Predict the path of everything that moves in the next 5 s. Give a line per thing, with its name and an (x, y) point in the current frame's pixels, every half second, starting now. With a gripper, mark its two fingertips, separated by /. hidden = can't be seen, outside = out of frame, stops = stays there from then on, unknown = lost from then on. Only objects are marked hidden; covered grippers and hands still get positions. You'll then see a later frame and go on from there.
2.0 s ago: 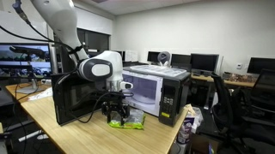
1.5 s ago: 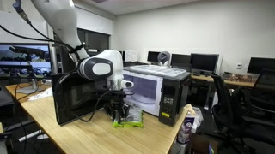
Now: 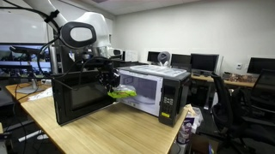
green and silver snack bag: (122, 92) (125, 80) (128, 68) (132, 58) (142, 58) (149, 59) (148, 65) stops
gripper: (112, 93)/(110, 93) (110, 86)/(108, 86) (113, 68)/(110, 69) (123, 60)/(120, 60) (132, 61)/(130, 61) (139, 60)/(137, 60) (146, 62)/(139, 63) (148, 58)/(136, 60) (142, 59)/(129, 61) (126, 60)/(112, 62) (113, 67)/(98, 67)

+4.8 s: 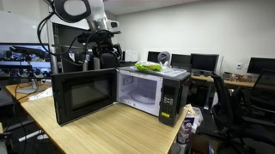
black microwave door with green handle: (86, 96) (86, 96) (86, 96) (86, 96) (89, 97) (92, 99) (99, 100) (109, 100) (118, 101) (122, 101) (126, 100)
gripper: (118, 63)/(104, 64) (107, 69)/(92, 69) (100, 69)/(85, 70) (92, 70)/(76, 70) (88, 73)/(71, 72) (88, 76)/(69, 74) (91, 77)/(72, 75) (95, 82)/(78, 79) (103, 90)/(86, 87) (115, 86)/(99, 86) (126, 84)/(111, 85)

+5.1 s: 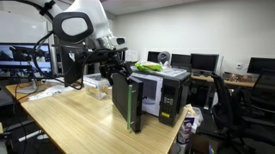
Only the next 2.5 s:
black microwave door with green handle: (127, 100) (130, 99) (134, 97) (136, 95) stops
gripper: (128, 84)/(113, 85) (134, 85)/(120, 85) (143, 86)/(129, 86) (150, 83)/(137, 85) stops

